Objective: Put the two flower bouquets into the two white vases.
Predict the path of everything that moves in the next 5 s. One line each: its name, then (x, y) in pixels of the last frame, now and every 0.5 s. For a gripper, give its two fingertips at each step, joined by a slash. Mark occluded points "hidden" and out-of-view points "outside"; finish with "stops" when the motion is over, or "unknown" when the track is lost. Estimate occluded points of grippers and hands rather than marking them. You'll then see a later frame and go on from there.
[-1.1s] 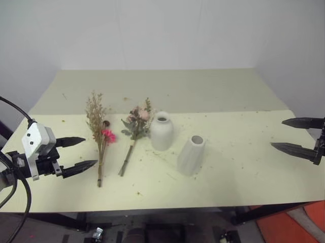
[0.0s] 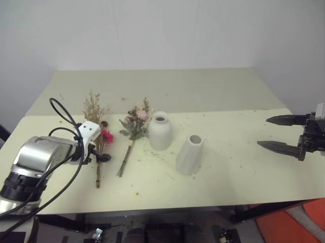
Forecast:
dried grass bouquet with bright pink flower: (99, 131) (106, 115) (105, 53) (170, 35) (172, 43) (173, 50) (175, 58) (179, 68) (179, 69) (173, 74) (168, 79)
pale pink rose bouquet: (136, 129) (136, 129) (136, 129) (136, 129) (136, 129) (136, 129) (136, 129) (136, 129) (136, 129) (135, 128) (127, 115)
left gripper: (94, 150)/(111, 157) (100, 137)/(105, 140) (107, 90)/(111, 91) (175, 66)/(178, 68) (175, 75)/(178, 76) (176, 83)/(179, 85) (173, 92)/(178, 96) (154, 108)/(168, 117) (127, 134)/(142, 140) (126, 141)/(138, 144) (121, 130)/(125, 132)
right gripper: (266, 120)/(256, 142) (257, 121)/(249, 144) (248, 118)/(241, 141) (239, 115)/(233, 138) (239, 114)/(232, 138) (239, 114)/(231, 137) (239, 114)/(231, 137) (238, 115)/(230, 137) (236, 116)/(228, 139) (236, 117)/(229, 141) (239, 115)/(233, 140)

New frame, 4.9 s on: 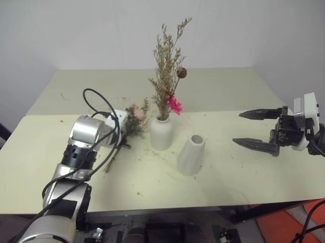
pale pink rose bouquet: (130, 128) (113, 63) (124, 26) (199, 28) (227, 34) (240, 58) (239, 65) (239, 72) (236, 76) (235, 82) (233, 88)
left gripper: (122, 139)/(126, 140) (114, 95)/(117, 97) (132, 55)/(136, 57) (197, 72)/(200, 74) (222, 78)/(225, 80) (223, 103)/(226, 106) (217, 108)/(224, 115) (210, 113)/(221, 125) (209, 115)/(224, 131) (172, 114)/(186, 131) (134, 114)/(147, 132)
right gripper: (239, 115)/(232, 140) (241, 116)/(236, 140) (248, 120)/(246, 146) (257, 122)/(257, 148) (263, 125)/(261, 151) (262, 124)/(259, 150) (260, 124)/(257, 151) (259, 125)/(255, 151) stops

